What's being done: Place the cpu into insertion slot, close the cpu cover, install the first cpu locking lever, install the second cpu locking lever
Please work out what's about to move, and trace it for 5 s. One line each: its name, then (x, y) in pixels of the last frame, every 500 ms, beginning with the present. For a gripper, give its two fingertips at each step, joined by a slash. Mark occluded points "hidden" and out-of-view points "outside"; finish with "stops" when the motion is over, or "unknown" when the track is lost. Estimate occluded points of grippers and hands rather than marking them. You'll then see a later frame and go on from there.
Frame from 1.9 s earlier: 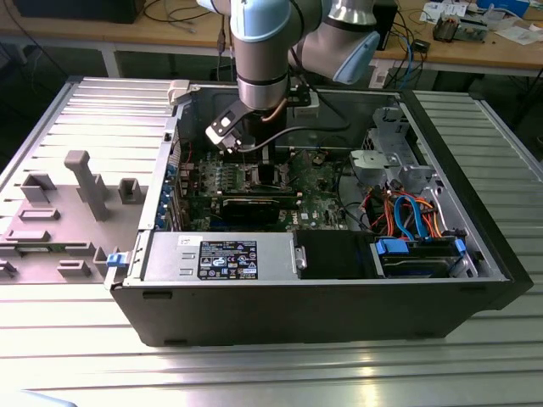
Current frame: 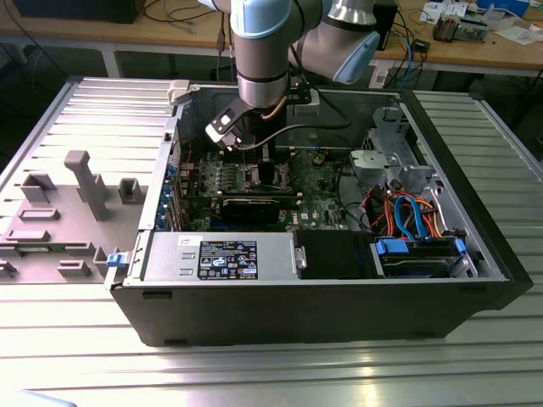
gripper: (266, 185)/(266, 167) (266, 185)/(266, 166) (266, 185)/(266, 166) (266, 185)/(266, 166) (266, 183)/(266, 165) (267, 179)/(266, 161) (267, 174)/(266, 166) stops

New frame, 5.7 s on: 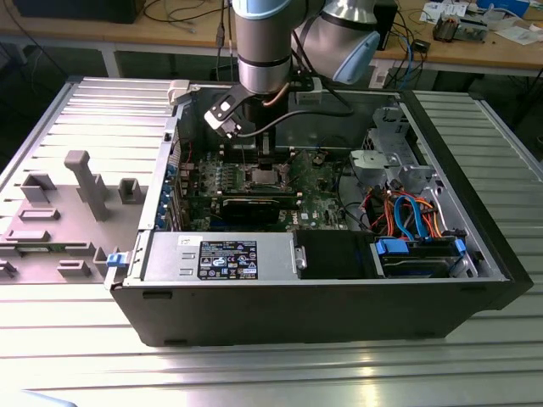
gripper: (265, 169)/(265, 168) (266, 164)/(266, 164) (266, 161)/(266, 161) (267, 161)/(267, 161) (270, 161)/(270, 161) (270, 161)/(270, 161) (270, 161)/(270, 161) (270, 159)/(270, 159) (270, 159)/(270, 159) (270, 156)/(270, 156) (270, 152)/(270, 152)

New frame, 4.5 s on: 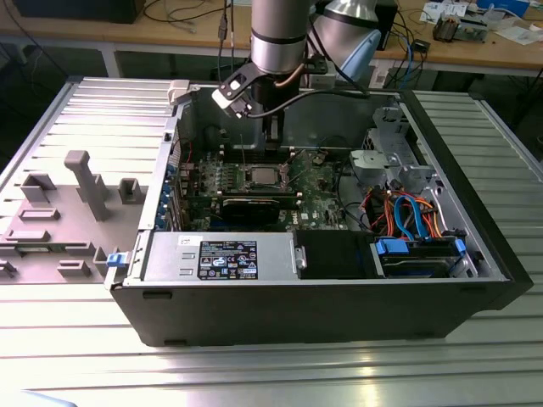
gripper: (270, 156)/(270, 156) (270, 152)/(270, 152) (272, 151)/(272, 151) (274, 152)/(273, 151) (274, 152)/(274, 151) (276, 152)/(276, 151) (276, 149)/(276, 149) (281, 150)/(281, 149) (288, 150)/(288, 150) (292, 150)/(292, 150) (293, 150)/(293, 150)

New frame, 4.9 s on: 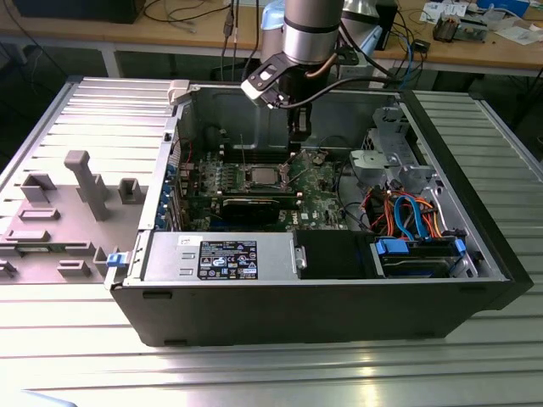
gripper: (293, 150)/(293, 150) (293, 150)/(293, 150) (296, 150)/(296, 150) (296, 150)/(296, 150) (296, 150)/(296, 150) (296, 150)/(296, 150) (297, 150)/(297, 150) (300, 150)/(300, 150) (303, 150)/(303, 150) (306, 150)/(306, 150) (311, 152)/(311, 152)

